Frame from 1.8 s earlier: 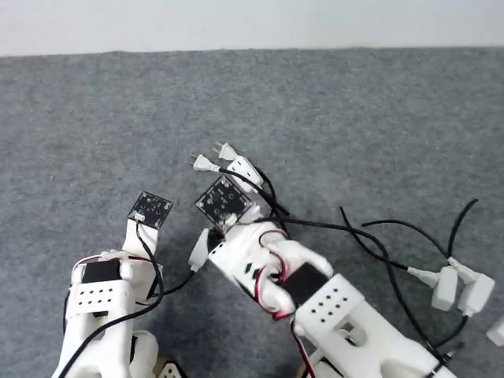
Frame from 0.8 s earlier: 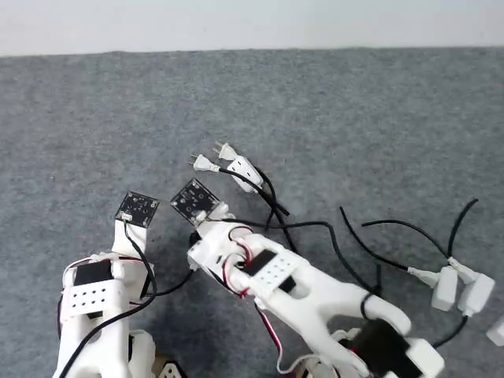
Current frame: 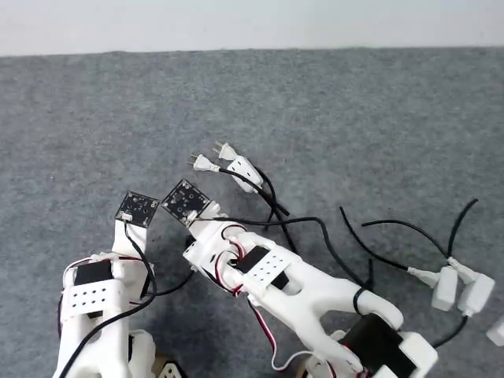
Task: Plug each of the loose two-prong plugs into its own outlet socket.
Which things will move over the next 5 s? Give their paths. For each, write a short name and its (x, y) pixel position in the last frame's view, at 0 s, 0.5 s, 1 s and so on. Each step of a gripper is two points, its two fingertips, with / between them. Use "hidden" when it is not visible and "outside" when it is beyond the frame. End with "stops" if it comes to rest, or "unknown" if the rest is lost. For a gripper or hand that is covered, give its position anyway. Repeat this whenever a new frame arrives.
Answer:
white outlet socket with black cord: (184, 272) (188, 281) (188, 282) (188, 282) (188, 283) (188, 283) (188, 283) (188, 283) (188, 283) (189, 269) (190, 255)
left gripper: (140, 289)/(123, 286) (140, 289)/(123, 286) (132, 295)/(116, 286) (124, 300)/(110, 286) (120, 307)/(107, 286) (129, 320)/(122, 290) (117, 330)/(119, 298) (117, 329)/(121, 298) (120, 322)/(119, 299) (124, 298)/(120, 276) (128, 274)/(120, 253)
right gripper: (191, 241)/(210, 252) (210, 250)/(226, 261) (211, 249)/(227, 261) (212, 249)/(228, 261) (213, 249)/(228, 261) (213, 249)/(228, 261) (212, 248)/(228, 261) (212, 247)/(228, 260) (212, 247)/(228, 260) (221, 250)/(233, 250) (231, 252)/(238, 240)

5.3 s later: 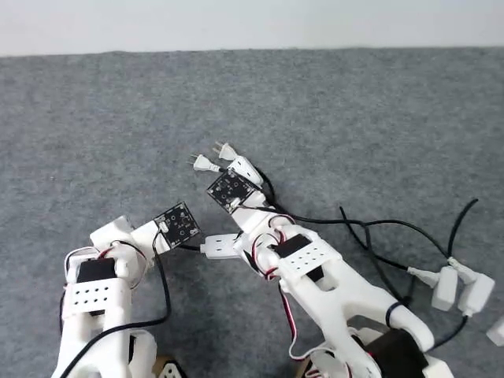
left gripper: (131, 260)/(121, 239) (123, 268)/(115, 249) (115, 276)/(110, 259) (111, 276)/(106, 261) (109, 275)/(101, 262) (106, 274)/(96, 262) (121, 254)/(102, 253) (126, 255)/(106, 253) (143, 279)/(118, 261) (145, 281)/(122, 257) (145, 283)/(122, 255)
right gripper: (236, 254)/(241, 235) (232, 256)/(237, 236) (228, 258)/(234, 238) (226, 257)/(232, 238) stops

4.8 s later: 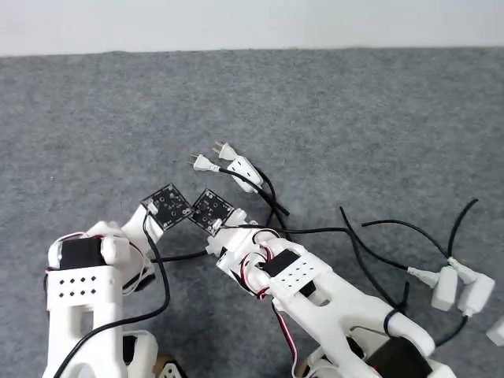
left gripper: (147, 282)/(124, 254) (141, 284)/(120, 256) (138, 282)/(118, 257) (135, 279)/(118, 257) (131, 275)/(117, 258) (139, 284)/(117, 258) (138, 282)/(118, 259) (133, 277)/(123, 264) (140, 287)/(131, 274) (146, 296)/(132, 275) (154, 302)/(137, 275)
right gripper: (224, 254)/(231, 235) (224, 254)/(231, 235) (224, 254)/(231, 235) (224, 254)/(231, 235) (224, 254)/(231, 235) (224, 254)/(231, 235) (224, 254)/(231, 235) (224, 254)/(231, 235) (224, 254)/(234, 233) (235, 246)/(250, 229) (236, 248)/(252, 231)

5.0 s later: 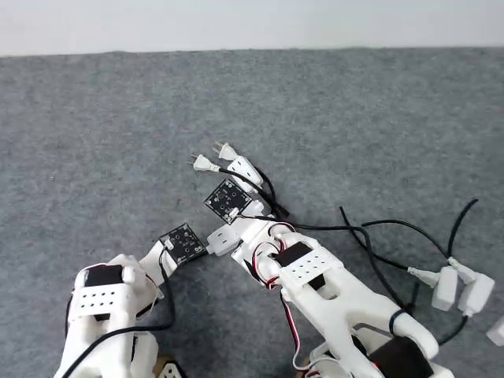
white outlet socket with black cord: (192, 257) (192, 257) (195, 256) (197, 252) (197, 250) (200, 252) (209, 261) (207, 256) (205, 251) stops
left gripper: (154, 302)/(137, 275) (152, 302)/(136, 268) (179, 282)/(165, 249) (221, 263)/(209, 231) (227, 248)/(215, 228) (229, 246)/(216, 230) (231, 235)/(211, 224) (226, 233)/(202, 223) (222, 232)/(193, 221) (196, 236)/(161, 229) (136, 242)/(112, 244)
right gripper: (236, 248)/(252, 231) (236, 248)/(252, 231) (256, 237)/(274, 222) (321, 251)/(341, 242) (334, 253)/(354, 246) (332, 252)/(353, 246) (332, 252)/(353, 246) (330, 253)/(351, 246) (328, 253)/(349, 246) (318, 249)/(338, 241) (294, 239)/(314, 228)

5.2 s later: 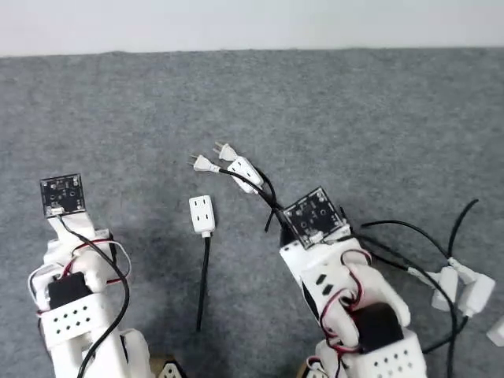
white two-prong plug with black cord: (233, 179) (233, 179) (232, 179) (232, 180) (231, 180) (227, 180) (236, 181) (267, 198) (278, 216) (247, 211) (238, 210)
left gripper: (113, 244)/(92, 250) (89, 237)/(72, 246) (80, 234)/(65, 244) (80, 232)/(66, 242) (80, 232)/(66, 242) (80, 232)/(66, 241) (82, 230)/(68, 239) (82, 227)/(68, 236) stops
right gripper: (284, 235)/(305, 223) (252, 209)/(270, 192) (244, 198)/(260, 180) (251, 197)/(266, 180) (251, 195)/(264, 180) (245, 196)/(254, 187) (250, 193)/(256, 186) (270, 202)/(277, 195) (275, 211)/(282, 205) (241, 200)/(248, 195) (234, 208)/(244, 205)

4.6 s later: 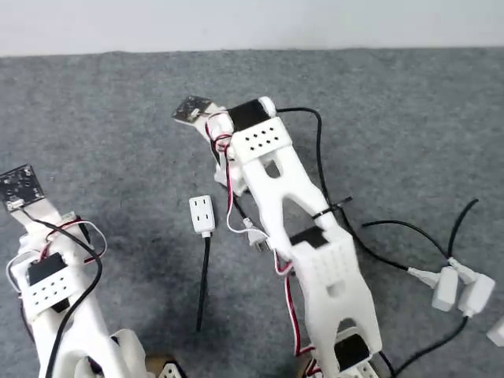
white two-prong plug with black cord: (240, 209) (238, 210) (235, 211) (233, 213) (229, 206) (233, 202) (233, 203) (234, 209) (236, 215) (234, 210) (232, 203)
left gripper: (83, 225)/(69, 234) (83, 225)/(69, 234) (83, 225)/(69, 234) (83, 225)/(69, 234) (83, 225)/(69, 234) (83, 225)/(69, 234) (83, 225)/(69, 234) (83, 226)/(70, 234) (84, 226)/(70, 234) (90, 227)/(75, 235) (98, 229)/(82, 235)
right gripper: (233, 197)/(240, 192) (234, 211)/(244, 208) (234, 225)/(249, 224) (235, 239)/(253, 240) (235, 221)/(249, 218) (241, 215)/(251, 209) (242, 215)/(251, 209) (241, 221)/(251, 215) (241, 227)/(251, 222) (242, 224)/(252, 218) (243, 219)/(252, 212)

